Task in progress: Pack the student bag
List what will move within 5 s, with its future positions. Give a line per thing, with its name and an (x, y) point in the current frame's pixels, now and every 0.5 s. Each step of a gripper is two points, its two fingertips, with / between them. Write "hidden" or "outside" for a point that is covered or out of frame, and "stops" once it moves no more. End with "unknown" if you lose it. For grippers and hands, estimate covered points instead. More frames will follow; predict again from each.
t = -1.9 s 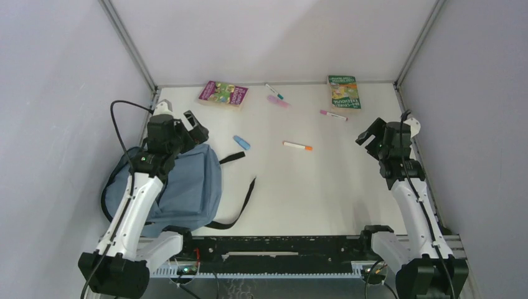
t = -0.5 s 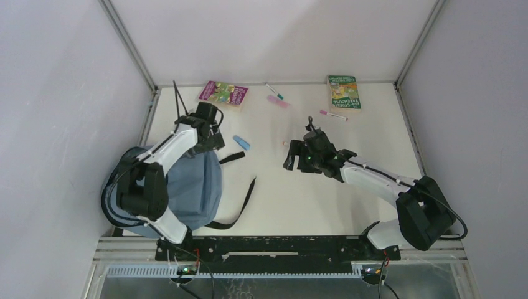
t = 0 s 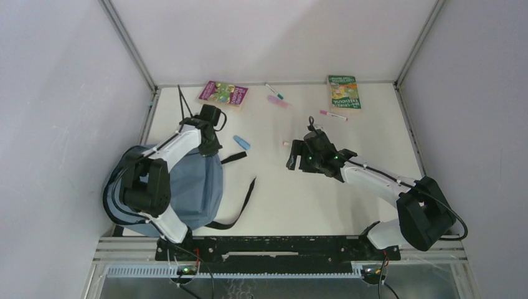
blue backpack: (167, 189) (170, 172) stops
purple book: (223, 94) (223, 94) (223, 94) (223, 94) (223, 94) (223, 94) (223, 94) (221, 93) (233, 111) (243, 122) (250, 122)
robot's left gripper: (212, 155)/(212, 155) (197, 128)/(197, 128) (188, 115)/(198, 103) (220, 97)/(235, 97) (230, 96)/(245, 102) (231, 94)/(244, 105) (234, 103)/(241, 110) (236, 106)/(236, 106) (246, 114)/(246, 114) (258, 127)/(258, 127) (253, 104)/(253, 104)
robot's right gripper: (288, 165)/(307, 167) (292, 164)/(310, 166) (297, 163)/(316, 166) (301, 162)/(320, 165) (309, 166)/(329, 170) (311, 169)/(332, 173) (308, 167)/(329, 172) (308, 168)/(328, 172) (307, 166)/(327, 171) (312, 160)/(332, 165) (321, 157)/(340, 164)

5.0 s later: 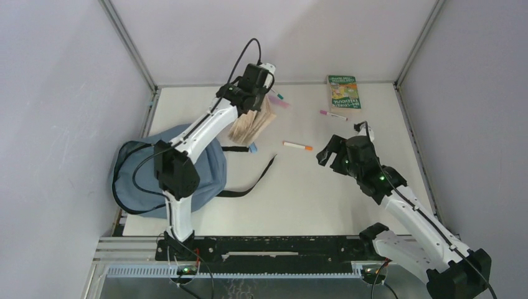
blue backpack: (169, 173) (169, 173) (169, 173) (169, 173) (169, 173) (169, 173) (169, 173) (169, 173) (169, 173) (170, 169) (171, 161)
purple book: (251, 122) (250, 123) (249, 124) (243, 123) (267, 129) (297, 159) (310, 178) stops
robot's left gripper: (253, 102)/(253, 102) (254, 107)/(254, 107) (254, 109)/(254, 109) (249, 112)/(249, 112) (266, 109)/(266, 109) (294, 139)/(311, 156) (279, 141)/(298, 151) (271, 148)/(291, 156) (217, 144)/(238, 140) (215, 160)/(222, 158) (202, 139)/(202, 139)
robot's right gripper: (318, 156)/(337, 162) (283, 136)/(298, 143) (262, 118)/(273, 125) (257, 122)/(257, 122) (280, 119)/(280, 119) (320, 172)/(320, 172) (332, 177)/(340, 182) (349, 162)/(364, 173) (321, 165)/(337, 172) stops

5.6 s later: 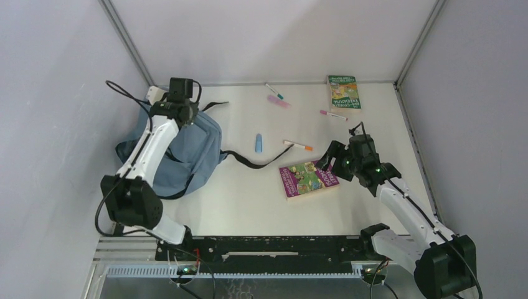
blue backpack: (173, 150) (178, 144) (183, 139) (187, 145) (185, 145) (184, 145) (199, 144) (201, 144) (201, 144) (211, 150) (211, 150)
robot's left gripper: (192, 112)/(192, 112) (187, 101)/(187, 101) (176, 97)/(176, 97) (182, 93)/(189, 70) (204, 135)/(227, 130) (213, 172)/(215, 172) (235, 145)/(242, 141) (220, 138)/(234, 134) (199, 180)/(211, 174) (233, 177)/(246, 172) (264, 153)/(282, 154)
robot's right gripper: (316, 165)/(331, 172) (315, 166)/(331, 173) (308, 170)/(323, 175) (307, 171)/(323, 176) (302, 172)/(318, 177) (300, 170)/(316, 175) (300, 171)/(316, 175) (303, 173)/(319, 177) (306, 171)/(322, 175) (323, 169)/(340, 175) (331, 167)/(346, 175)

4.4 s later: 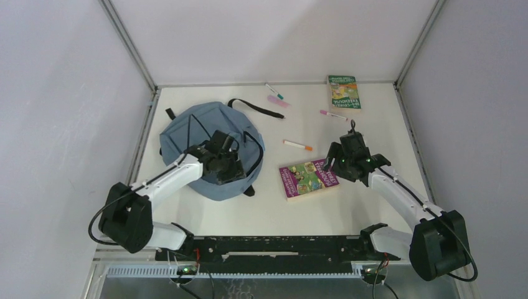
purple book: (309, 178) (309, 178) (309, 178) (313, 184) (312, 191) (299, 192) (292, 194) (292, 194) (295, 195) (304, 191) (307, 188)
robot's left gripper: (233, 181)/(245, 176) (254, 152)/(271, 152) (287, 152)/(304, 155) (290, 169)/(306, 173) (294, 182)/(308, 186) (270, 165)/(285, 164) (265, 162)/(281, 165) (271, 168)/(286, 172) (279, 178)/(293, 182) (281, 180)/(297, 184) (276, 181)/(293, 182)
robot's right gripper: (323, 168)/(339, 175) (330, 166)/(346, 174) (326, 184)/(339, 195) (322, 180)/(331, 192) (334, 164)/(344, 176) (307, 170)/(318, 178) (311, 161)/(325, 167) (313, 209)/(326, 217) (308, 203)/(318, 213) (330, 176)/(340, 188) (326, 187)/(337, 199)

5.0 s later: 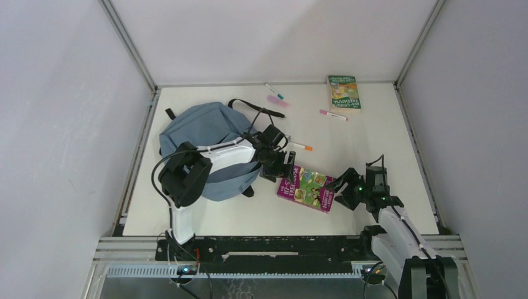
purple book: (307, 188) (305, 184) (311, 178) (311, 177) (312, 177) (315, 176) (314, 176) (307, 179) (305, 163) (313, 150) (311, 149)
robot's left gripper: (277, 181)/(293, 183) (282, 178)/(293, 177) (295, 165)/(296, 164) (293, 164)/(296, 163) (275, 173)/(291, 172) (270, 170)/(287, 166) (284, 177)/(298, 167) (291, 169)/(294, 167) (287, 152)/(290, 150) (293, 141)/(294, 139) (289, 142)/(291, 140)
robot's right gripper: (325, 188)/(335, 199) (319, 186)/(328, 198) (319, 184)/(327, 196) (324, 193)/(324, 193) (328, 191)/(328, 191) (332, 188)/(332, 188) (331, 189)/(331, 189) (324, 184)/(336, 197) (324, 178)/(326, 192) (326, 165)/(324, 177) (321, 160)/(321, 161)

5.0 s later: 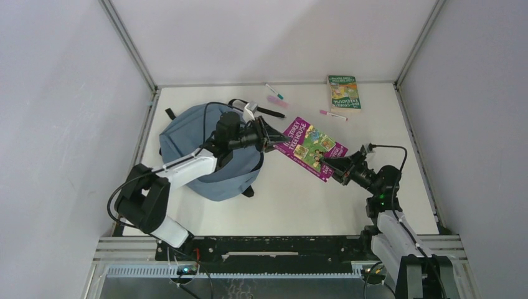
purple book: (311, 149) (320, 147) (317, 160) (309, 171) (308, 173) (307, 175) (303, 172) (267, 163) (240, 155) (218, 150) (208, 151)
robot's left gripper: (289, 142)/(291, 140) (241, 151)/(258, 146) (206, 183)/(222, 178) (223, 187)/(241, 182) (231, 181)/(251, 180) (240, 177)/(246, 178) (234, 156)/(234, 156) (217, 141)/(217, 141) (211, 131)/(211, 131) stops
robot's right gripper: (321, 160)/(321, 161) (329, 157)/(329, 159) (325, 168)/(327, 170) (316, 178)/(319, 181) (315, 180)/(317, 182) (315, 180)/(317, 182) (313, 178)/(315, 181) (281, 165)/(283, 167) (253, 165)/(256, 168) (222, 149)/(225, 152) (203, 152)/(206, 155)

